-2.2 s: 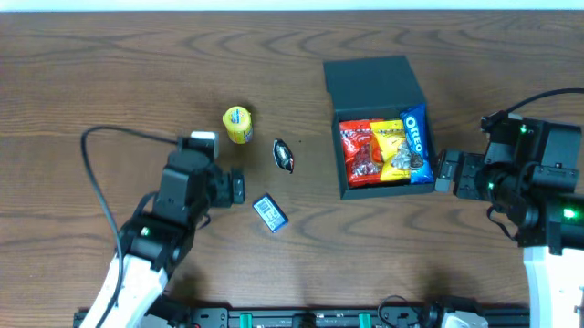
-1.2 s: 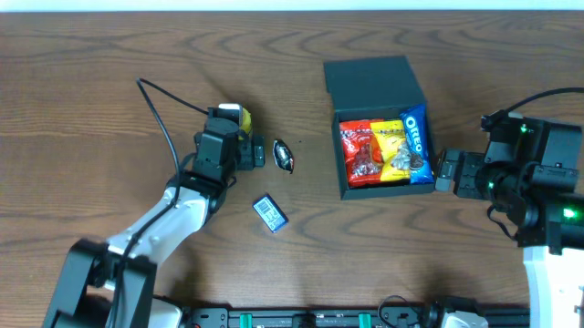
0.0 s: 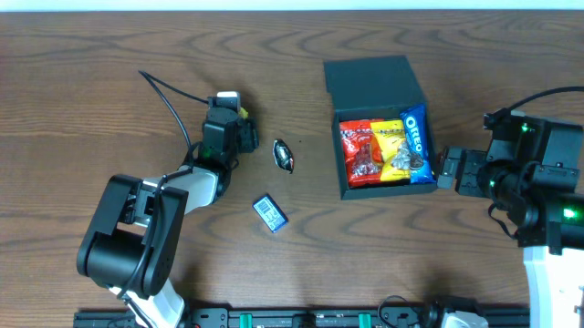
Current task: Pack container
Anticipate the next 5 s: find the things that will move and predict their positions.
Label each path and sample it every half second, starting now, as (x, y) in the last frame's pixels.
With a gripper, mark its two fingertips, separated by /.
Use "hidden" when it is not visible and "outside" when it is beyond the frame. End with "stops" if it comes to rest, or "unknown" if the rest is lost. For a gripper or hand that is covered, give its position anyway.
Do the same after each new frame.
yellow candy bottle: (238, 125) (237, 124) (235, 124) (255, 100) (336, 166) (357, 170) (365, 171) (358, 171) stops
robot's left gripper: (223, 119)/(250, 118) (226, 118)/(246, 118) (225, 120)/(246, 118) (245, 94)/(270, 94) (332, 150)/(356, 155) (359, 173)/(381, 175) (359, 169)/(381, 171) (352, 168)/(374, 170) (348, 167)/(376, 170) (339, 160)/(377, 165) (281, 139)/(329, 149)

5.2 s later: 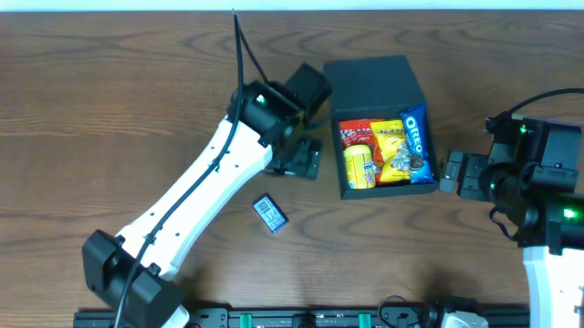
small blue packet: (270, 213) (270, 213) (270, 213) (270, 213) (270, 213) (270, 213) (270, 213) (270, 213) (271, 213) (273, 213) (281, 202)
robot's left gripper: (256, 159)/(304, 167) (246, 208)/(290, 201) (252, 227)/(290, 209) (255, 227)/(291, 210) (253, 224)/(290, 206) (252, 221)/(288, 204) (250, 221)/(286, 203) (253, 218)/(286, 202) (258, 216)/(282, 204) (265, 212)/(278, 206) (265, 212)/(278, 206)

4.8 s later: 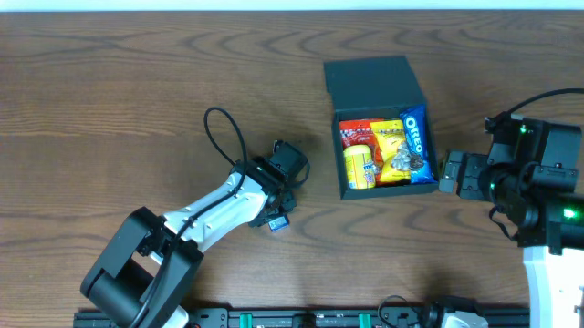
small blue packet: (274, 213) (292, 185) (311, 157) (368, 150) (383, 155) (394, 161) (391, 167) (387, 168) stops
robot's left gripper: (265, 212)/(278, 206) (265, 211)/(278, 206) (306, 148)/(321, 147) (364, 140)/(379, 141) (383, 143)/(398, 142) (391, 153)/(406, 152) (386, 160)/(400, 159) (380, 158)/(410, 157) (383, 135)/(421, 136) (287, 126)/(329, 124) (266, 149)/(306, 149)

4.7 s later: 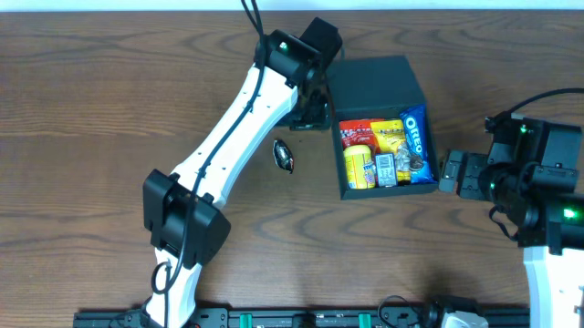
robot's left gripper: (271, 128)/(313, 126) (266, 155)/(307, 155) (265, 165)/(304, 164) (269, 152)/(307, 148) (267, 153)/(305, 149) (270, 149)/(306, 145) (274, 149)/(301, 146) (267, 158)/(299, 154) (279, 158)/(294, 156) (287, 159)/(292, 159) (289, 159)/(290, 159)

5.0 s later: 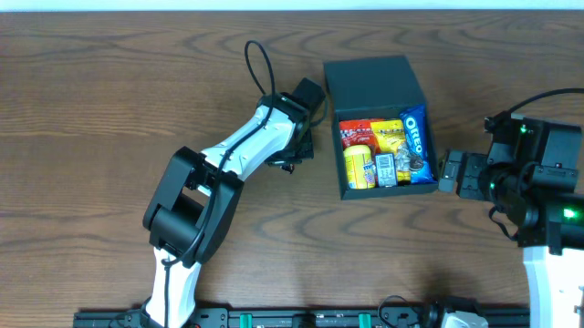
dark wrapped candy: (287, 157) hidden hidden hidden hidden (391, 133) stops
black box with hinged lid: (380, 128) (380, 128) (380, 128) (380, 128) (380, 128) (380, 128) (380, 128) (380, 128) (381, 127) (385, 118) (389, 116)
robot's left gripper: (289, 159)/(290, 159) (320, 128)/(321, 128) (392, 136)/(393, 136) (393, 136)/(394, 136) (373, 132)/(404, 132) (305, 102)/(346, 94) (315, 107)/(345, 91) (329, 106)/(353, 86) (338, 94)/(359, 74) (349, 82)/(366, 68) (357, 77)/(371, 70)

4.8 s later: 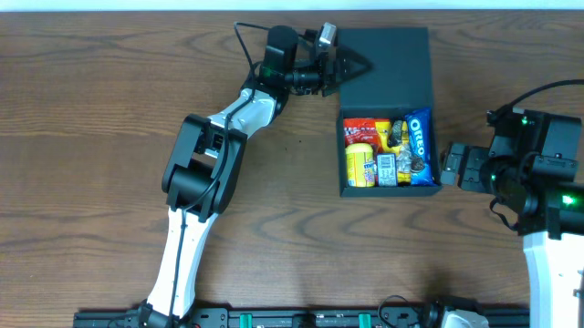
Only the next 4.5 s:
yellow candy bottle: (360, 165) (360, 167) (363, 172) (374, 187) hidden hidden hidden hidden hidden hidden
small blue packet: (386, 169) (386, 170) (390, 173) (401, 181) hidden hidden hidden hidden hidden hidden
black box with hinged lid: (387, 113) (391, 122) (396, 134) (401, 158) (396, 163) stops
robot's left gripper: (355, 78)/(370, 67) (351, 82)/(372, 78) (359, 105)/(388, 117) (356, 144)/(389, 162) (346, 150)/(382, 172) (337, 128)/(374, 152) (333, 146)/(368, 167) (358, 167)/(392, 196) (314, 181)/(351, 212) (278, 195)/(320, 223)
robot's right gripper: (443, 155)/(495, 163) (444, 154)/(495, 162) (444, 152)/(496, 159) (444, 151)/(496, 159) (444, 151)/(496, 159) (440, 150)/(491, 158) (439, 150)/(490, 158) (439, 150)/(490, 158) (419, 161)/(466, 162) (388, 175)/(430, 169)

